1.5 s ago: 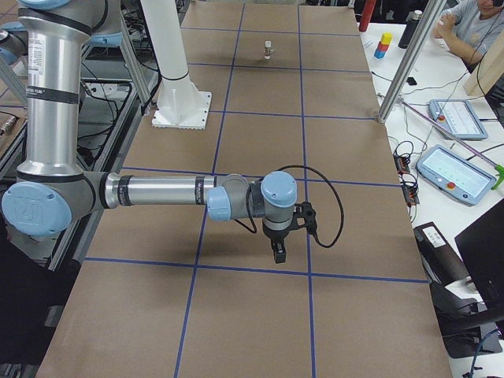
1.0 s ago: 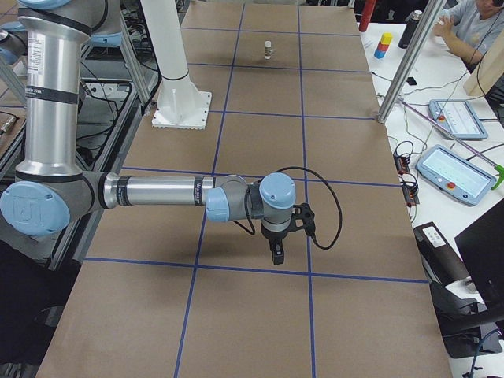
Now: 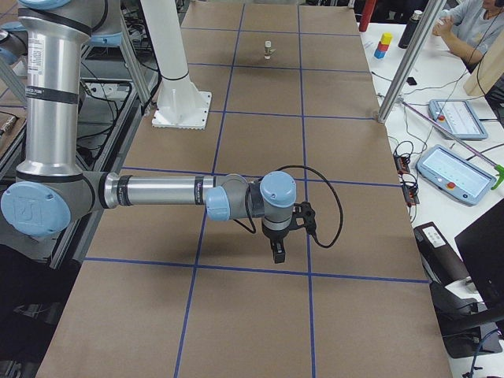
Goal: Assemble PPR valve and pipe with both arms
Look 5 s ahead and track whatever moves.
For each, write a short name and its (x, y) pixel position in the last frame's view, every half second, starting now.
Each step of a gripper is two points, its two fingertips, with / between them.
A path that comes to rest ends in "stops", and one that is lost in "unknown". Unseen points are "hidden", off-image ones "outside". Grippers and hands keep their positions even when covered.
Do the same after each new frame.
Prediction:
robot's left gripper: outside/(285, 0) (286, 14)/(284, 18) (278, 31)/(275, 37) (270, 41)/(267, 48) (267, 45)/(264, 52) (267, 46)/(264, 53) (267, 48)/(264, 53) (267, 48)/(264, 54) (266, 48)/(264, 53) (267, 48)/(265, 52) (269, 44)/(267, 48)

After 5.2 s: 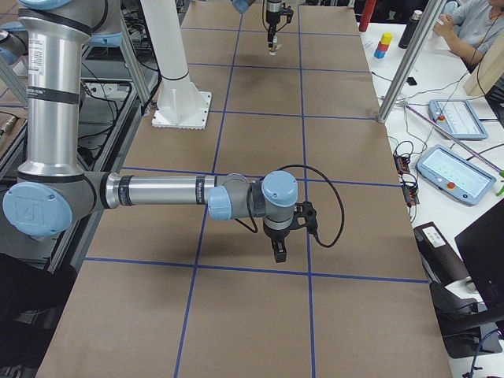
white PPR valve: (273, 46) (280, 62) (283, 79) (283, 89) (282, 97) (281, 105) stops
robot's left gripper: (272, 46)/(270, 50) (277, 62)/(277, 66) (279, 82)/(280, 87) (281, 99)/(282, 104) (280, 104)/(281, 109) (277, 106)/(278, 111) (277, 105)/(278, 111) (277, 99)/(279, 110) (279, 73)/(279, 83) (291, 37)/(286, 46) (298, 8)/(290, 15)
robot's right gripper: (273, 231)/(278, 257) (274, 230)/(279, 256) (275, 229)/(279, 255) (275, 229)/(280, 255) (277, 227)/(282, 253) (278, 227)/(282, 253) (278, 227)/(282, 253) (278, 226)/(283, 253) (280, 222)/(284, 248) (279, 205)/(281, 229) (273, 196)/(275, 217)

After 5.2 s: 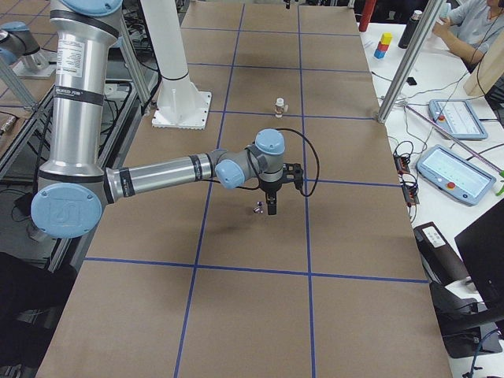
small metal pipe fitting: (258, 208) (258, 208) (258, 208) (258, 208) (258, 208) (258, 208) (258, 208) (258, 208) (259, 205) (268, 181) (277, 157)
robot's left gripper: (296, 4)/(287, 10) (294, 3)/(286, 9) (294, 3)/(286, 9) (294, 3)/(286, 9) (294, 3)/(286, 9) (294, 3)/(286, 9) (294, 3)/(286, 9) (294, 3)/(286, 9) (294, 3)/(286, 9) outside/(286, 6) outside
robot's right gripper: (270, 194)/(272, 215) (264, 193)/(264, 212) (260, 193)/(262, 210) (260, 196)/(261, 210) (260, 199)/(261, 211) (261, 203)/(262, 211) (261, 202)/(262, 211) (260, 202)/(261, 209) (261, 200)/(262, 206) (266, 184)/(267, 190) (279, 149)/(279, 154)

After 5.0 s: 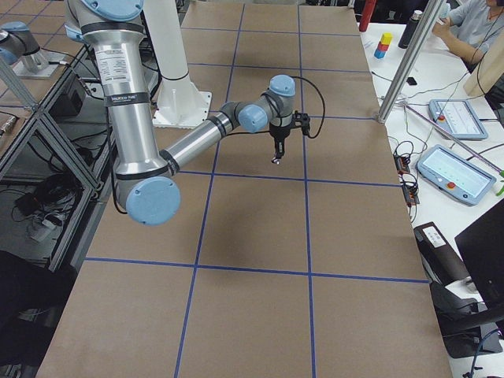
small metal pipe fitting: (276, 159) (281, 131) (281, 106) (281, 98) stops
robot's right gripper: (278, 152)/(279, 157) (283, 115)/(283, 120) (283, 89)/(282, 93) (281, 84)/(280, 87) (282, 89)/(281, 92) (283, 91)/(282, 94) (283, 92)/(282, 95) (282, 93)/(281, 95) (282, 94)/(280, 96) (282, 95)/(281, 98) (284, 91)/(280, 100)

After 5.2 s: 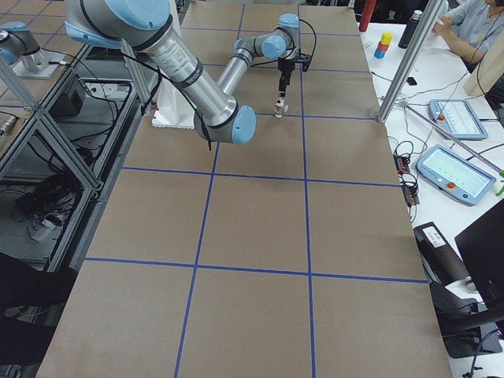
robot's right gripper: (287, 87)/(283, 97) (308, 89)/(306, 101) (326, 120)/(329, 136) (307, 180)/(313, 201) (277, 223)/(282, 248) (270, 232)/(273, 258) stops

